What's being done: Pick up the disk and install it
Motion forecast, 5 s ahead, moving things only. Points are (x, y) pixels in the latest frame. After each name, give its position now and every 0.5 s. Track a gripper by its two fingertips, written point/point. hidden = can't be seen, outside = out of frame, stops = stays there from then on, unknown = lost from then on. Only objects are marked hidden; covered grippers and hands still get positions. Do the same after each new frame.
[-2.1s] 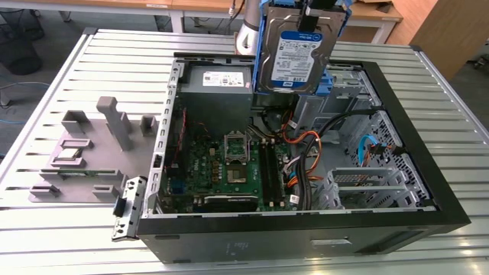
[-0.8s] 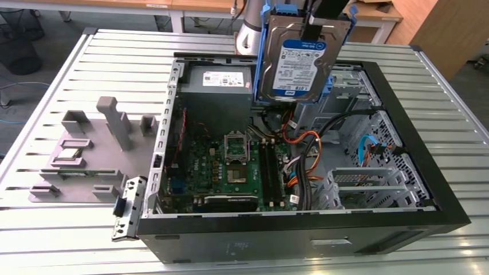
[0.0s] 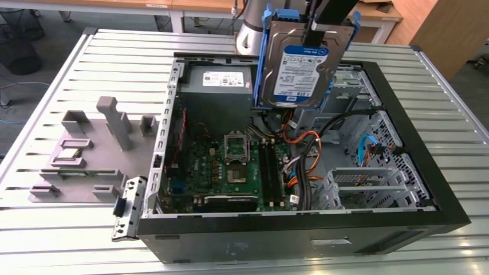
hard drive in blue caddy: (303, 60) (304, 64) (305, 68) (306, 72) (307, 76) (309, 80) (310, 84) (311, 88) (313, 92) (314, 96) (316, 101)
gripper: (302, 33)/(305, 44) (303, 36)/(306, 48) (305, 40)/(308, 52) (306, 43)/(309, 56) (307, 47)/(311, 60) (309, 51)/(312, 64) (310, 55)/(314, 69) (312, 59)/(316, 73) (313, 63)/(317, 78) (315, 68)/(319, 83) (317, 72)/(321, 88)

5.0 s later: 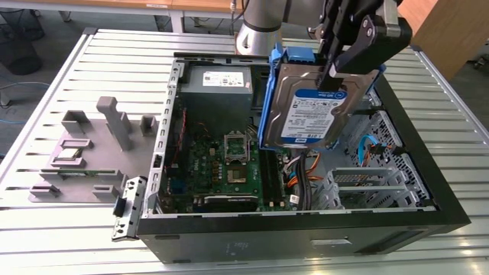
hard drive in blue caddy: (316, 101) (317, 106) (319, 111) (321, 117) (322, 122) (324, 128) (327, 133) (329, 140) (331, 146) (333, 152) (336, 159)
gripper: (317, 72)/(321, 88) (318, 77)/(323, 93) (320, 82)/(325, 99) (322, 87)/(327, 105) (324, 92)/(329, 110) (326, 98)/(331, 116) (328, 103)/(334, 123) (330, 109)/(336, 129) (332, 115)/(338, 136) (335, 121)/(341, 143) (337, 128)/(344, 151)

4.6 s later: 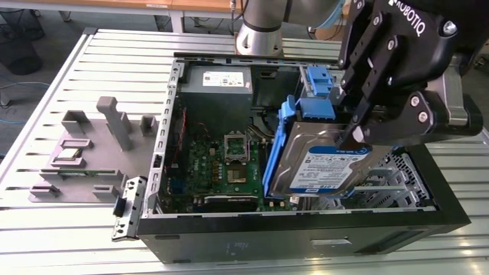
hard drive in blue caddy: (334, 154) (336, 161) (338, 168) (340, 175) (343, 182) (345, 190) (348, 198) (350, 206) (353, 215) (356, 224) (359, 234)
gripper: (335, 123)/(342, 145) (338, 129)/(344, 153) (340, 136)/(347, 160) (343, 143)/(350, 169) (346, 151)/(353, 177) (348, 159)/(357, 186) (351, 167)/(360, 196) (355, 175)/(364, 206) (358, 185)/(368, 216) (362, 194)/(372, 227) (365, 204)/(376, 239)

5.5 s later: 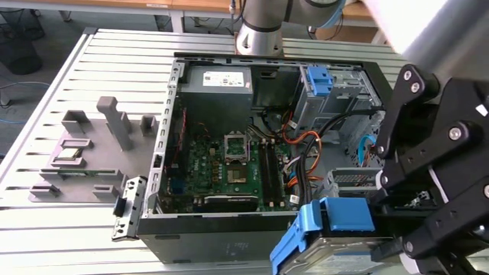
hard drive in blue caddy: (362, 244) (366, 255) (369, 266) (363, 248) (357, 230) (352, 212) (346, 195) (342, 183) (338, 169) (334, 155) (331, 149)
gripper: (369, 214)/(380, 251) (373, 225)/(385, 264) (377, 237)/outside (377, 237)/outside (366, 206)/(377, 242) (356, 180)/(365, 211) (349, 161)/(357, 189) (345, 150)/(353, 177) (340, 136)/(347, 160) (335, 123)/(341, 145) (332, 117)/(339, 138)

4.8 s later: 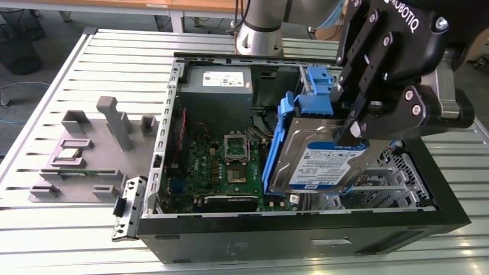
hard drive in blue caddy: (332, 150) (331, 148) (331, 147) (332, 147) (335, 147) (342, 147) (344, 147) (347, 147) stops
gripper: (333, 118)/(339, 140) (332, 116)/(338, 138) (333, 116)/(339, 138) (333, 116)/(339, 138) (336, 116)/(342, 137) (343, 116)/(349, 137) (345, 116)/(352, 137) (348, 116)/(356, 137) (351, 116)/(358, 137) stops

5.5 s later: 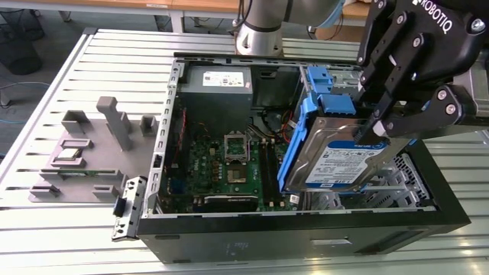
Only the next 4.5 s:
hard drive in blue caddy: (351, 148) (351, 148) (354, 148) (358, 148) (362, 148) (366, 148) (370, 148) (374, 148) stops
gripper: (353, 117)/(360, 138) (353, 117)/(360, 139) (355, 117)/(363, 139) (361, 117)/(369, 138) (361, 117)/(369, 138) (365, 117)/(373, 138) (374, 117)/(382, 138) (378, 117)/(387, 138) stops

